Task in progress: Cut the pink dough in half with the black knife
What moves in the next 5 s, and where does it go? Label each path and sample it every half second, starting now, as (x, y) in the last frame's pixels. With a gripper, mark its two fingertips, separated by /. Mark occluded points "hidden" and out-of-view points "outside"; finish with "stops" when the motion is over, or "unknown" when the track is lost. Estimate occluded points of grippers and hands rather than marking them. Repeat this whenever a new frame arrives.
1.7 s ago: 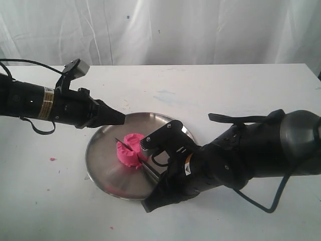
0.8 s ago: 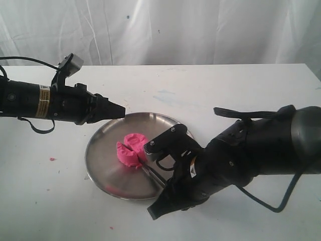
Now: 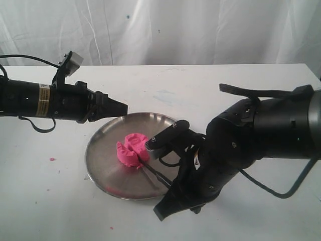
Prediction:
black knife: (160, 175) (165, 174) (171, 171) (181, 163) (191, 155) (197, 150) (190, 153) (183, 156) (177, 154) (176, 156) (175, 157)
larger pink dough piece: (137, 145) (144, 143) (149, 142) stops
robot's left gripper: (128, 112)/(129, 111) (128, 112)/(129, 111) (129, 111)/(130, 110) (129, 110)/(130, 110) (130, 110)/(130, 109) (131, 109)/(132, 108) (132, 106)/(133, 105) (134, 105)/(135, 105) stops
robot's right gripper: (180, 204)/(188, 197) (192, 200)/(200, 193) (186, 200)/(195, 194) (173, 208)/(182, 201) (184, 191)/(192, 184) (202, 168)/(213, 165) (182, 178)/(191, 183) (174, 179)/(182, 185) (168, 170)/(175, 175) (168, 175)/(175, 180) (165, 173)/(176, 180)

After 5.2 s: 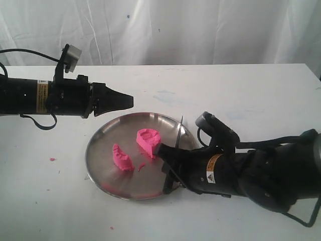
robot's right gripper: (163, 167)/(176, 175) (167, 145)/(183, 151) (188, 106)/(195, 108) (238, 90)/(238, 90) (275, 73)/(275, 73) (291, 100)/(291, 100) (293, 131)/(293, 131) (295, 172)/(295, 172) outside outside outside

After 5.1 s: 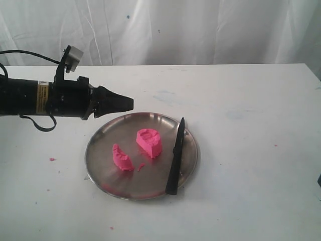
robot's left gripper: (134, 106)/(135, 105) (141, 94)/(142, 93) (116, 40)/(117, 40) (84, 86)/(86, 86) (58, 125)/(60, 127) (29, 170)/(31, 172) outside outside outside outside outside

